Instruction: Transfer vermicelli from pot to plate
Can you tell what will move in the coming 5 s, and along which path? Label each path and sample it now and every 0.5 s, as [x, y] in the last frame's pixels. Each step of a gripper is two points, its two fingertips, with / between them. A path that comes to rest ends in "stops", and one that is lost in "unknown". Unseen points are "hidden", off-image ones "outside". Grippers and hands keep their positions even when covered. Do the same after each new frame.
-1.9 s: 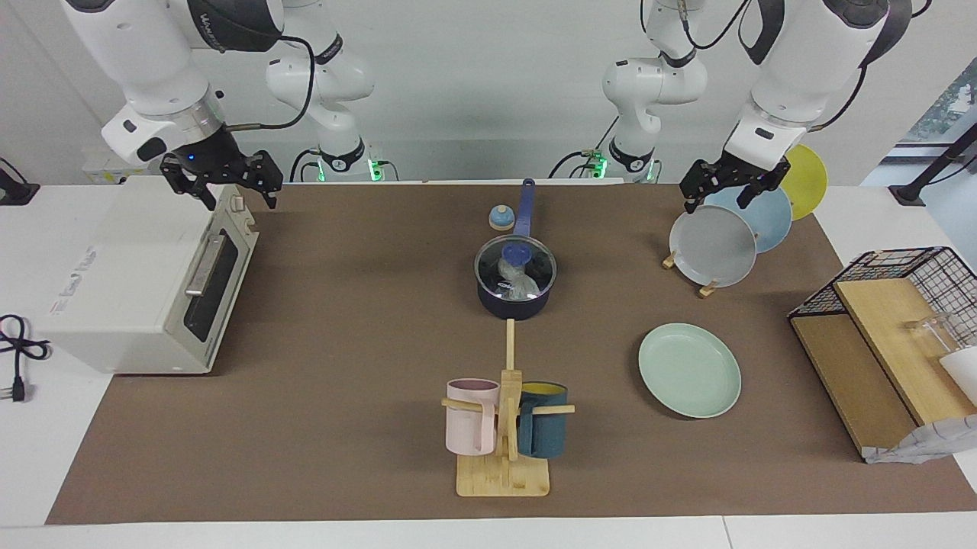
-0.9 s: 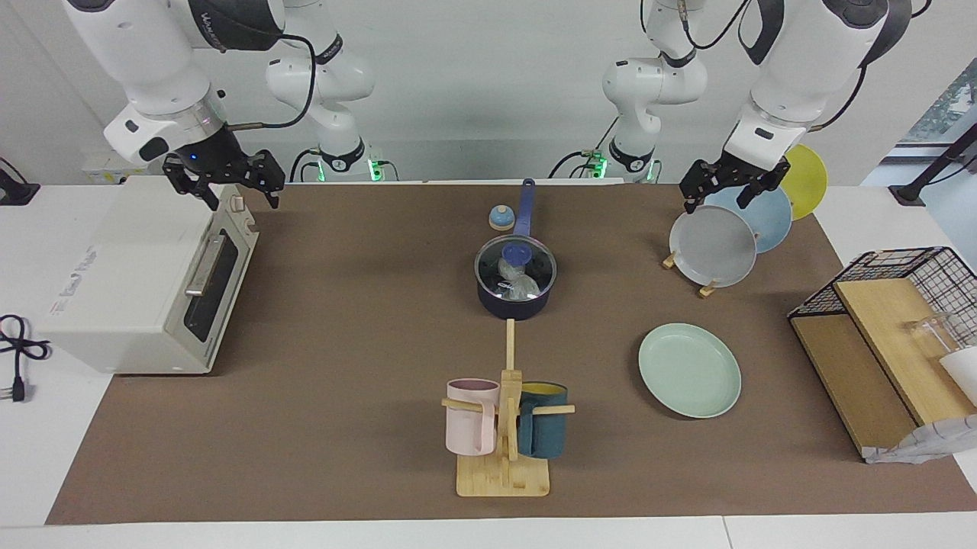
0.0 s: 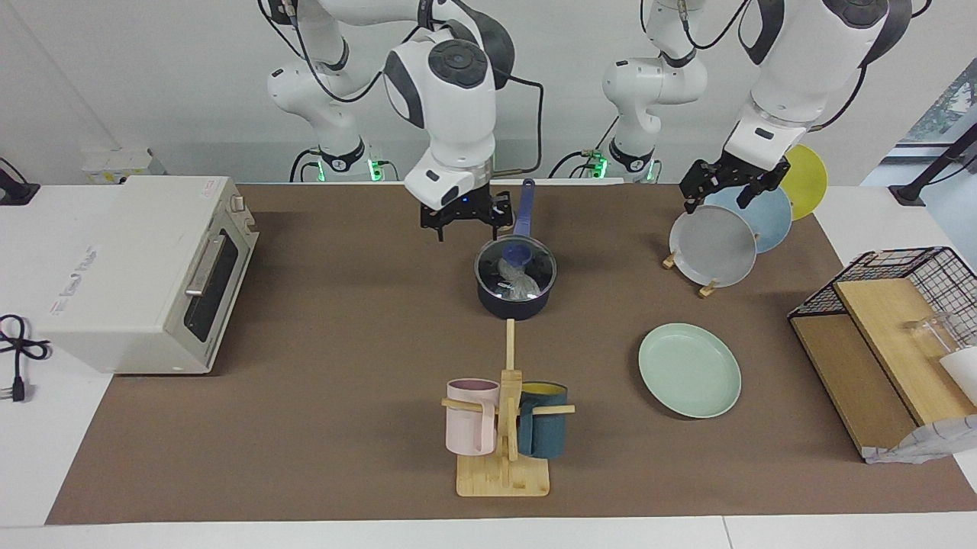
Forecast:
glass lid with blue knob: [514, 270] [514, 270] [514, 270] [514, 270] [514, 270] [514, 270] [514, 270] [512, 270] [507, 268] [476, 268] [409, 282]
robot's right gripper: [447, 239]/[495, 238] [503, 251]/[547, 250] [503, 261]/[543, 260] [504, 262]/[537, 261] [509, 260]/[535, 260] [519, 260]/[529, 260] [518, 258]/[527, 257] [518, 254]/[523, 254] [508, 250]/[512, 250] [466, 250]/[471, 250] [401, 270]/[405, 269]

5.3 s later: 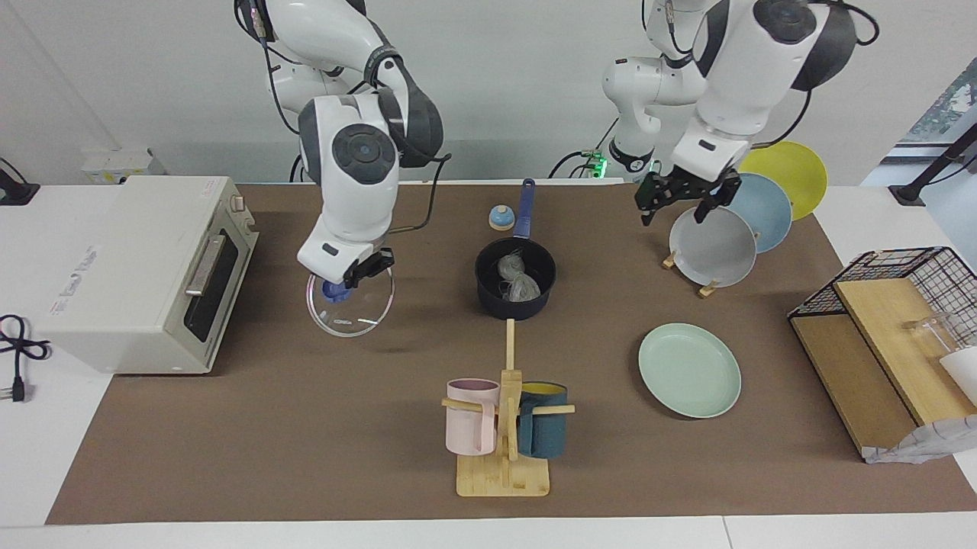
glass lid with blue knob: [350, 299] [323, 324] [322, 332] [320, 340] stops
white vermicelli bundle: [518, 281] [518, 281] [518, 281] [519, 282] [519, 282] [520, 280] [522, 278] [596, 282] [707, 310] [717, 360] [704, 373]
robot's left gripper: [621, 232]/[668, 229] [522, 283]/[564, 282] [514, 282]/[555, 281] [502, 279]/[542, 278] [497, 277]/[536, 277] [502, 279]/[524, 280] [525, 267]/[527, 267] [589, 244]/[592, 244] [715, 294]/[718, 294] [719, 354]/[722, 354] [711, 365]/[714, 365]
robot's right gripper: [346, 285]/[351, 284] [325, 312]/[329, 311] [321, 323]/[325, 322] [321, 325]/[324, 324] [308, 315]/[341, 311] [262, 277]/[315, 274] [233, 219]/[291, 215] [215, 217]/[272, 214] [211, 214]/[267, 212] [209, 214]/[265, 212] [201, 214]/[256, 212]

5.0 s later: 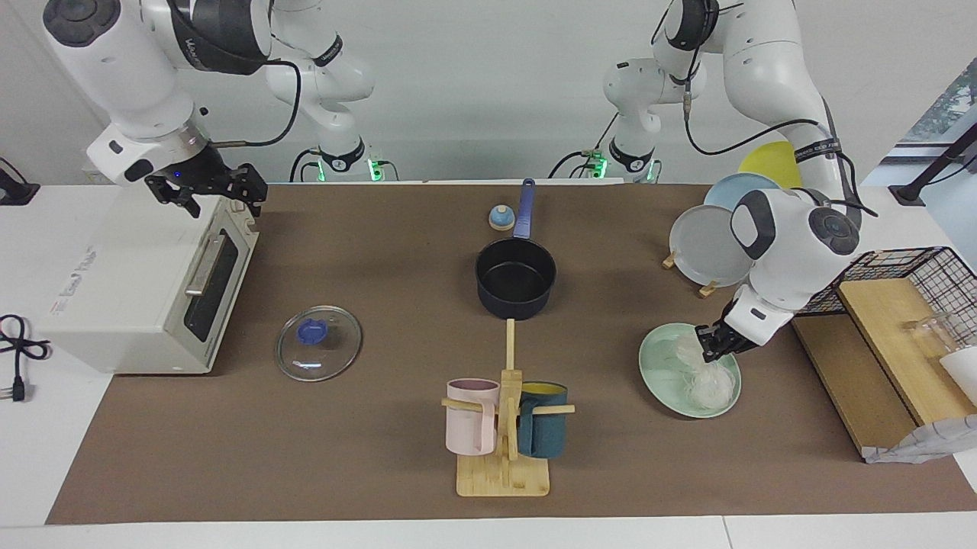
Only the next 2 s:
robot's left gripper: [711, 365]/[714, 365] [703, 365]/[722, 365] [718, 286]/[767, 285] [718, 204]/[768, 202] [696, 202]/[745, 200]

